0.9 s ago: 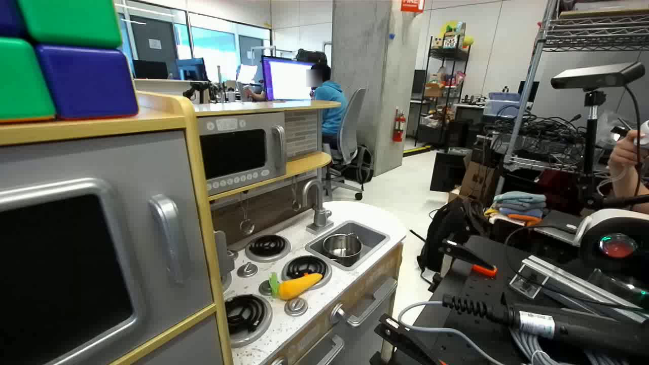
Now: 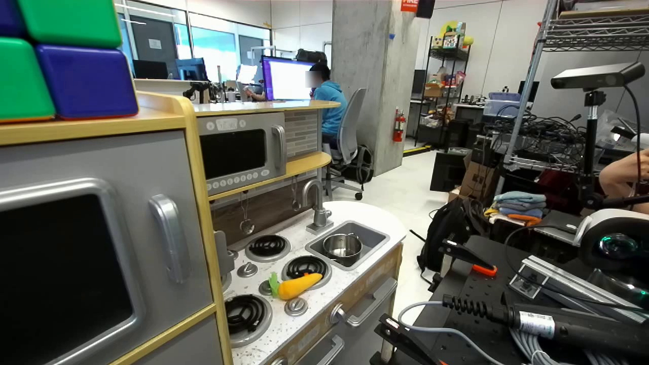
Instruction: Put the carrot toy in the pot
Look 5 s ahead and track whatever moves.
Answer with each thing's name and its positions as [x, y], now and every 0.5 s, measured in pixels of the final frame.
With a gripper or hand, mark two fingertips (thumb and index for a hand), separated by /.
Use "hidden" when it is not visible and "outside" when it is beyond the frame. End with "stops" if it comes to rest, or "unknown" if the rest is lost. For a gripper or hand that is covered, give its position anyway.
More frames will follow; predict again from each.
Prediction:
human hand: [641, 153]/[647, 165] [632, 152]/[634, 168] outside outside [642, 140]/[646, 155] [601, 191]/[597, 201] [580, 216]/[571, 224] [579, 204]/[573, 215] [578, 192]/[573, 206] [582, 198]/[577, 211] [595, 197]/[590, 209]
gripper: [425, 17]/outside [424, 27]/[453, 8] [396, 85]/[412, 83] [360, 159]/[370, 173] [334, 171]/[333, 186] [328, 166]/[333, 185] [309, 210]/[302, 235] [299, 232]/[286, 254] [303, 232]/[290, 253] [305, 246]/[304, 267] [309, 258]/[311, 280]

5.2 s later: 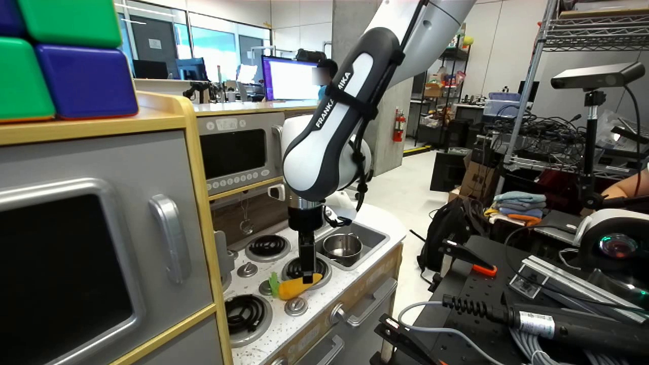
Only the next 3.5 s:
orange carrot toy with green leaves: [295, 285] [295, 285] [294, 290] [286, 295] [286, 273] [309, 215] [320, 200] [329, 204]
human hand: [600, 195]/[595, 206] [600, 194]/[594, 204] [600, 194]/[594, 204] [602, 192]/[596, 203] [602, 182]/[598, 197] [572, 191]/[569, 205] [576, 196]/[573, 210] [581, 194]/[578, 207]
gripper: [308, 259]/[309, 281] [298, 279]/[298, 303] [293, 286]/[294, 305] [289, 297]/[289, 304] [286, 277]/[286, 280] [310, 215]/[309, 217] [324, 203]/[323, 204] [332, 208]/[331, 209]

